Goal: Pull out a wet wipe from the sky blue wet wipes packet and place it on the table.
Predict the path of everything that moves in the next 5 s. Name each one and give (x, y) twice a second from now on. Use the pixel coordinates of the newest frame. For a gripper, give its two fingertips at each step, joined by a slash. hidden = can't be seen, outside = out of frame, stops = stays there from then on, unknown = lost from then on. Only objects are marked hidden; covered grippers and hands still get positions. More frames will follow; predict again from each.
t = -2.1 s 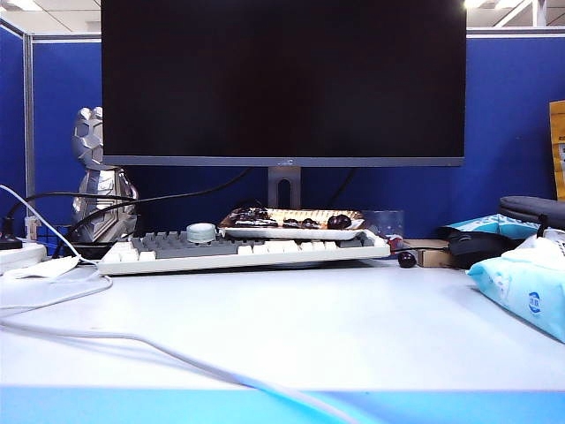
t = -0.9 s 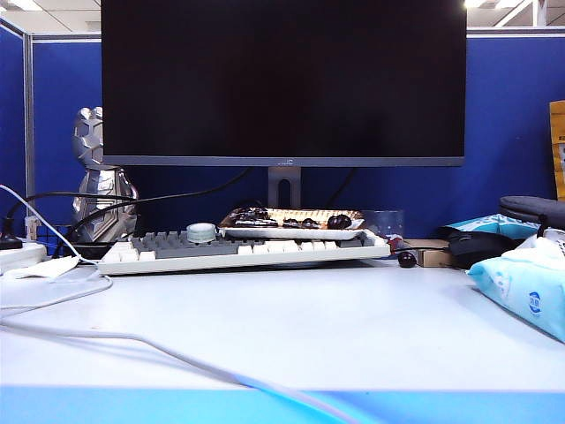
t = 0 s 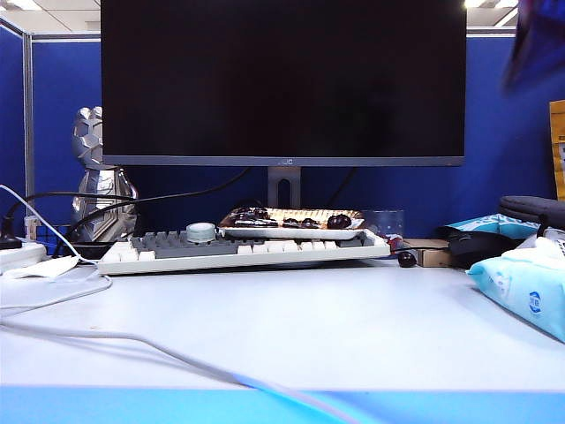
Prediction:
sky blue wet wipes packet: (536, 291) (536, 291) (536, 291) (536, 291) (536, 291) (536, 291) (536, 292) (542, 285) (543, 282) stops
white wet wipe: (547, 250) (547, 250) (547, 250) (547, 250) (547, 250) (547, 250) (546, 252) (553, 251) (554, 242) (552, 229) (556, 229)
robot's right gripper: (506, 94)/(508, 95) (516, 199)/(529, 199) (516, 237)/outside (542, 242)/outside (531, 234)/outside (511, 237)/(556, 232) (526, 264)/outside (552, 264)/outside (544, 250)/outside (534, 234)/(562, 230) (540, 238)/outside

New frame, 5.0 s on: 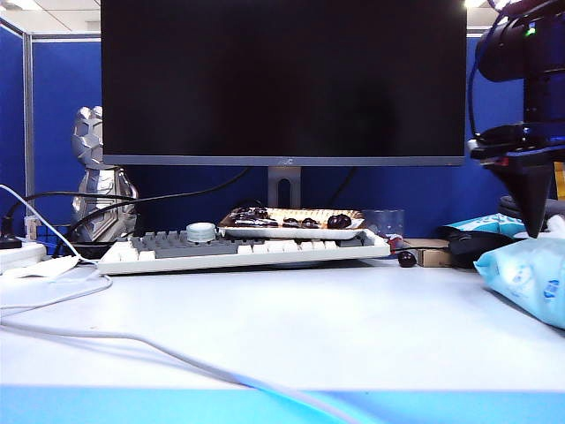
white wet wipe: (556, 229) (556, 231) (552, 238) (553, 238) (555, 239) (556, 240) (545, 225) (532, 227) (532, 227) (536, 229) (537, 226)
robot's right gripper: (539, 238)/outside (533, 240)/outside (505, 238)/outside (541, 240)/outside (553, 238)/outside (563, 236)/outside (557, 211)/(559, 211) (527, 193)/(548, 190) (510, 229)/(540, 227) (537, 229)/(539, 229) (536, 226)/(538, 226)

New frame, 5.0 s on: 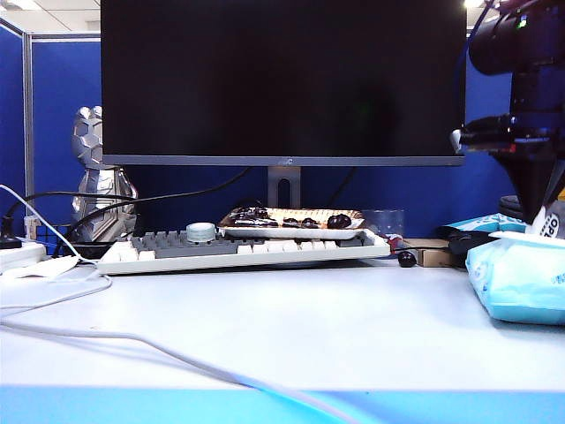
white wet wipe: (537, 225) (528, 211) (465, 169) (402, 128) (316, 122) (282, 167) (294, 233) (329, 257) (369, 288) stops
robot's right gripper: (536, 225)/(538, 224) (521, 191)/(523, 190) (498, 155)/(500, 154) (429, 87)/(430, 88) (328, 79)/(329, 80) (289, 130)/(291, 131) (302, 190)/(304, 191) (307, 202)/(313, 204) (296, 203)/(326, 216) (288, 150)/(289, 151) outside

